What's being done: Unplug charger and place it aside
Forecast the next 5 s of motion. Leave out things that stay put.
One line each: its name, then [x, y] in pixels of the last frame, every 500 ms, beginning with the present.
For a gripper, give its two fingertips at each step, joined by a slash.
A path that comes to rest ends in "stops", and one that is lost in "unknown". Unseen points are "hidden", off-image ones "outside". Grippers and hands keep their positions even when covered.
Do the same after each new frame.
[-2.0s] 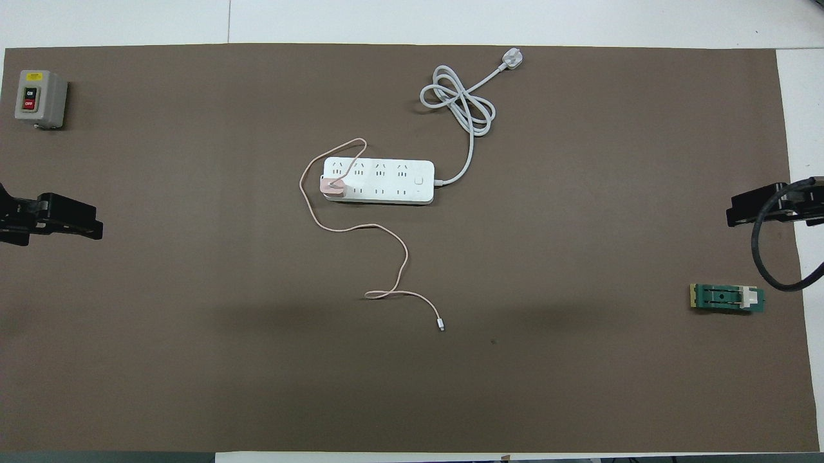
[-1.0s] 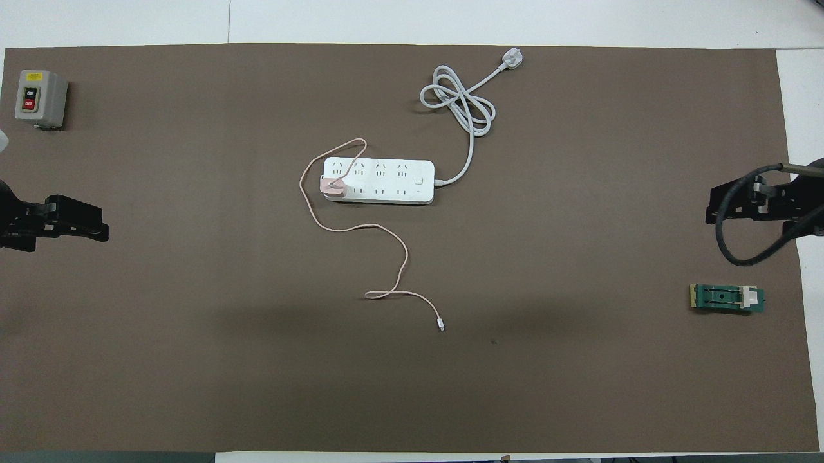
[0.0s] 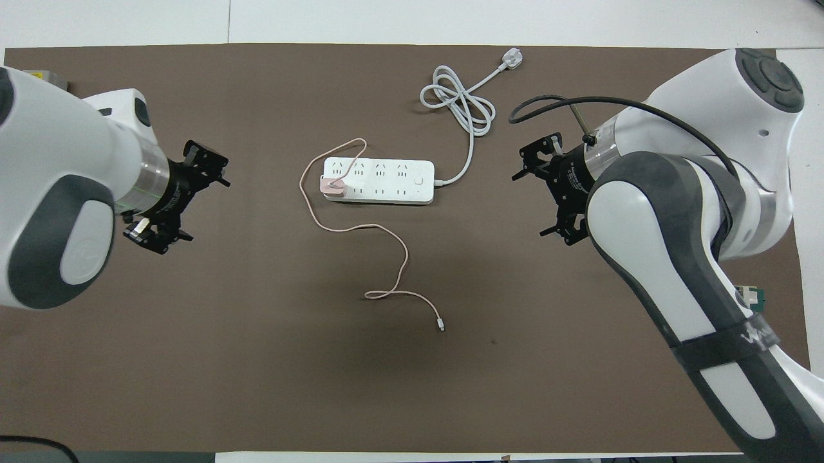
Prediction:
pink charger with cable: [333, 186] [333, 186] [333, 186] [333, 186] [333, 186] [333, 186] [333, 186] hidden hidden [309, 180] [282, 189]
robot's left gripper: [218, 184]/[182, 234] [275, 154]/[261, 204] [311, 147]/[305, 193] [320, 148]/[318, 194] [325, 154]/[327, 199] [332, 163]/[335, 205] [333, 176]/[334, 196] [333, 180]/[334, 195] [333, 180]/[333, 194] [313, 170]/[313, 187] [287, 181]/[277, 196]
robot's right gripper: [548, 230]/[521, 180] [471, 214]/[464, 164] [436, 205]/[434, 157] [426, 197]/[426, 151] [420, 198]/[420, 155] [412, 203]/[411, 160] stops

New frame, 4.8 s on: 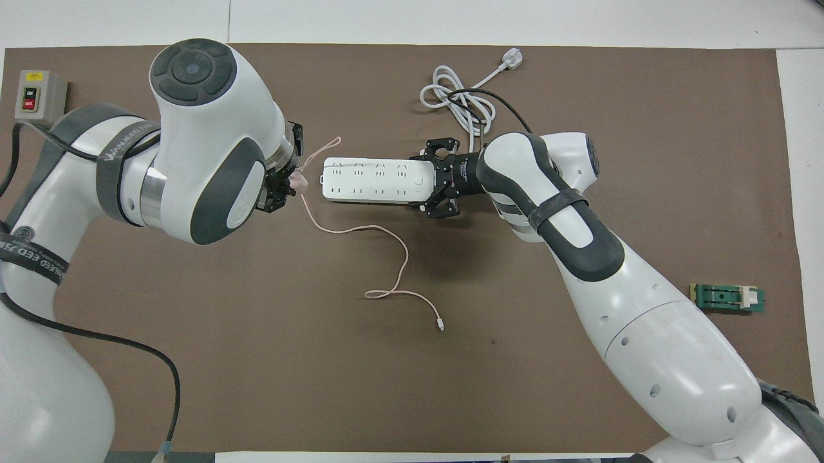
pink charger with cable: [295, 183] [254, 203] [181, 222] [154, 250] [158, 265] [160, 274] [153, 283] [146, 291] stops
robot's left gripper: [294, 173]/[289, 189] [264, 202]/[249, 212] [192, 220]/[173, 226] [171, 255]/[154, 256] [174, 268]/[158, 268] [167, 275]/[152, 275] [167, 284]/[147, 284] [129, 288]/[85, 288] [79, 252]/[28, 258] [64, 233]/[3, 247] [51, 226]/outside
robot's right gripper: [411, 202]/[411, 162] [408, 204]/[407, 162] [406, 202]/[405, 159] [431, 198]/[426, 152] [492, 188]/[481, 138] [553, 194]/[525, 146] [652, 178]/[604, 154] [749, 175]/[687, 174] [811, 207]/[738, 210] [823, 223]/[750, 225] [820, 223]/[747, 225]

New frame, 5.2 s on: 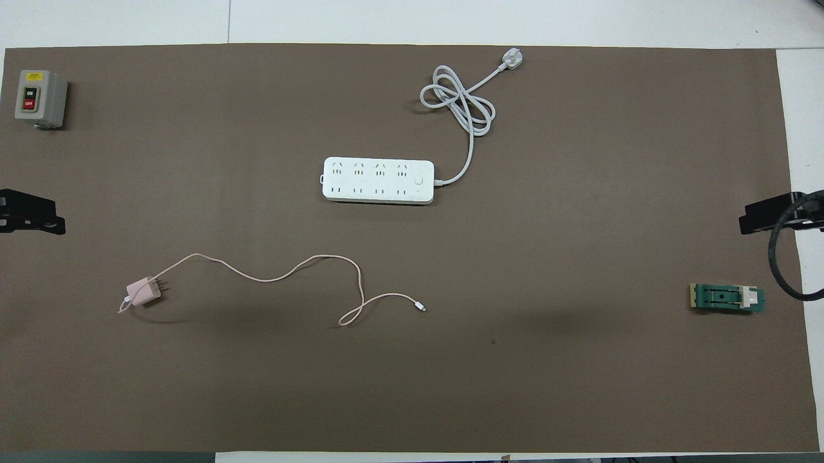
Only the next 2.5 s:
robot's left gripper: [56, 226]/outside [82, 225]/[13, 236] [88, 228]/[20, 234] [96, 225]/[29, 229] [101, 218]/[33, 222] [106, 219]/[38, 222]

